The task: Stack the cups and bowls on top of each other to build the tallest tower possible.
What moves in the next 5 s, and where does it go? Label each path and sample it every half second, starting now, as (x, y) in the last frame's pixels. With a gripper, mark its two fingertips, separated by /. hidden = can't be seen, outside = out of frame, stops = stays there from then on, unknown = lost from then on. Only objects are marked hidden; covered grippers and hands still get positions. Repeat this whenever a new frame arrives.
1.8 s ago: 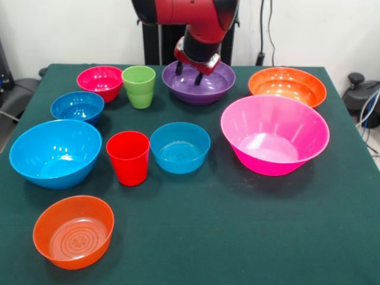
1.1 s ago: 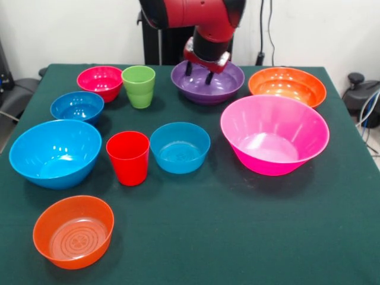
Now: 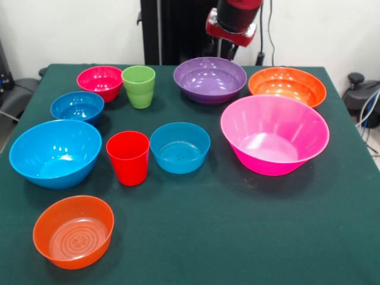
purple bowl: (210, 80) (210, 80) (210, 80) (211, 76) (202, 77) (198, 77) (196, 78) (192, 80) stops
gripper: (233, 60)/(216, 55) (236, 60)/(220, 55) (246, 72)/(230, 68) (247, 80)/(231, 75) (237, 79)/(222, 74) (233, 79)/(218, 73) (233, 79)/(218, 72) (237, 78)/(222, 72) (244, 78)/(228, 72) (243, 78)/(227, 72) (240, 78)/(224, 72)

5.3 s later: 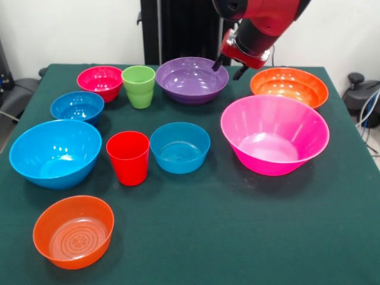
purple bowl: (192, 80) (190, 80) (190, 79) (189, 79) (188, 78) (183, 77) (182, 77) (184, 78) (190, 79) (196, 78) (195, 76)
gripper: (236, 78)/(221, 72) (228, 78)/(213, 71) (225, 79)/(211, 73) (226, 83)/(211, 77) (222, 85)/(215, 82) (214, 84)/(214, 84) (212, 84)/(212, 84) (214, 83)/(214, 83) (223, 83)/(223, 83) (232, 81)/(232, 81) (231, 81)/(231, 81)

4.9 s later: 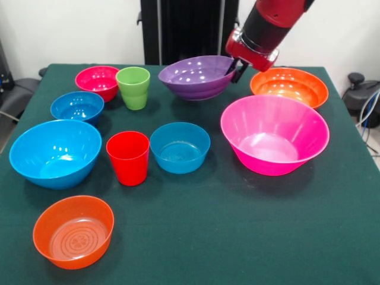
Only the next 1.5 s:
purple bowl: (197, 77) (189, 72) (183, 70) (183, 72)
gripper: (233, 81)/(233, 81) (224, 78)/(224, 78) (218, 76)/(218, 76) (218, 78)/(218, 78)

